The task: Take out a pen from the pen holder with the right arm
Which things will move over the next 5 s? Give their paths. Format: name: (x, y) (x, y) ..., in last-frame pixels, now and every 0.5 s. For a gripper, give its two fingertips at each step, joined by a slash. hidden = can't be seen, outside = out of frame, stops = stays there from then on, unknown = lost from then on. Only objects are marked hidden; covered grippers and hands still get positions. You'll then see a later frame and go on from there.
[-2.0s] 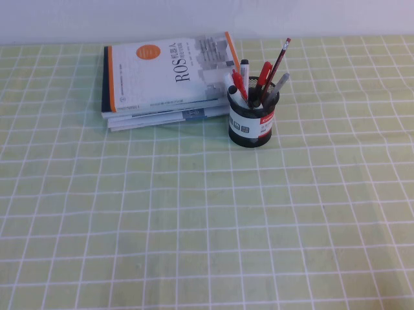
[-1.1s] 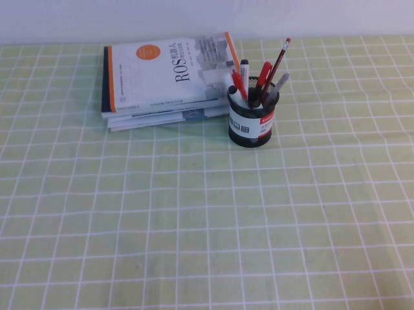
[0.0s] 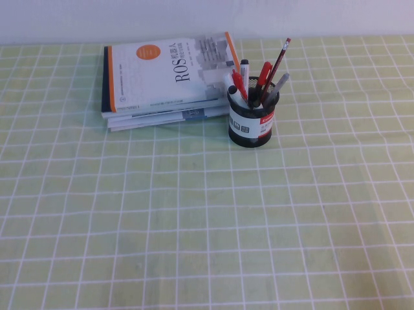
black robot gripper: outside outside outside outside outside (245, 117)/(280, 99) (233, 104)/(268, 88) (236, 100)/(268, 84) (241, 97)/(271, 82) stops

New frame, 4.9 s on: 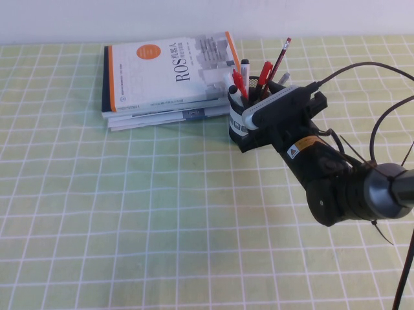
white marker with black cap: (253, 115) (253, 115) (253, 115) (253, 114) (257, 98) (269, 74) (277, 138) (280, 193) (281, 203) (282, 212) (268, 214)
black robot gripper: (242, 98)/(270, 83) (242, 100)/(269, 87) (246, 96)/(266, 86) (250, 92)/(263, 85) (254, 70)/(266, 64) (264, 38)/(277, 33) (271, 93)/(286, 86) (271, 147)/(286, 138) (269, 163)/(283, 156) (267, 179)/(280, 173) (263, 170)/(284, 167)

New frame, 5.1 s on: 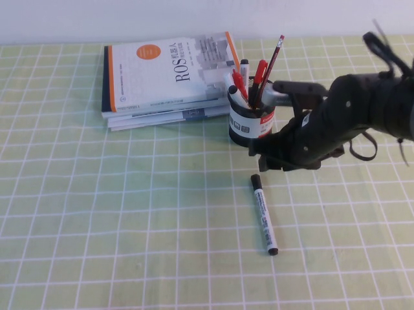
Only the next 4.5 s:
black robot gripper: (262, 168)/(285, 166) (318, 182)/(338, 174) (400, 258)/(413, 253) outside outside outside outside outside outside outside

